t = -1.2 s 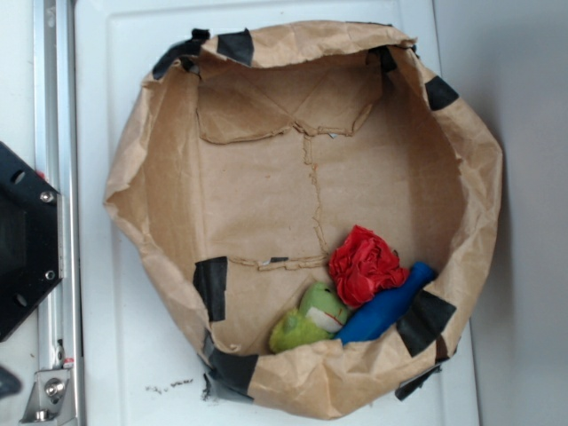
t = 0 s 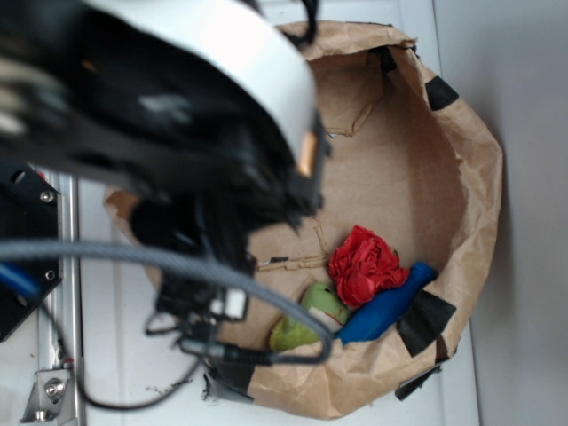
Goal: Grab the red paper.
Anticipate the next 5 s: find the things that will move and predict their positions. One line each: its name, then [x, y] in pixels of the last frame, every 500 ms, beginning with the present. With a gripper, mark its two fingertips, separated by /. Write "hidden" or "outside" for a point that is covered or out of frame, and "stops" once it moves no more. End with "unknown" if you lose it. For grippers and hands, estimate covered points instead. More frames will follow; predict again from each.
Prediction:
black robot gripper: [209, 155]/[288, 182] [244, 175]/[315, 202] [324, 106]/[390, 132] [329, 160]/[393, 195] [290, 210]/[355, 244] [283, 221]/[350, 253] [308, 218]/[372, 250] [333, 231]/[393, 261] [348, 246]/[405, 275] [355, 252]/[398, 276] [351, 257]/[382, 275]

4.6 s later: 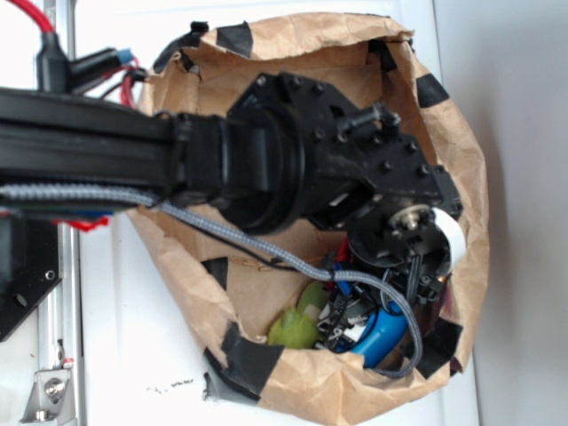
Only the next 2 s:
green plush frog: [306, 319] [301, 322] [298, 323] [295, 324] [292, 326]
black robot gripper: [357, 254]/[396, 275] [348, 254]/[379, 271] [331, 237]/[365, 250] [314, 221]/[351, 229] [297, 204]/[337, 209]

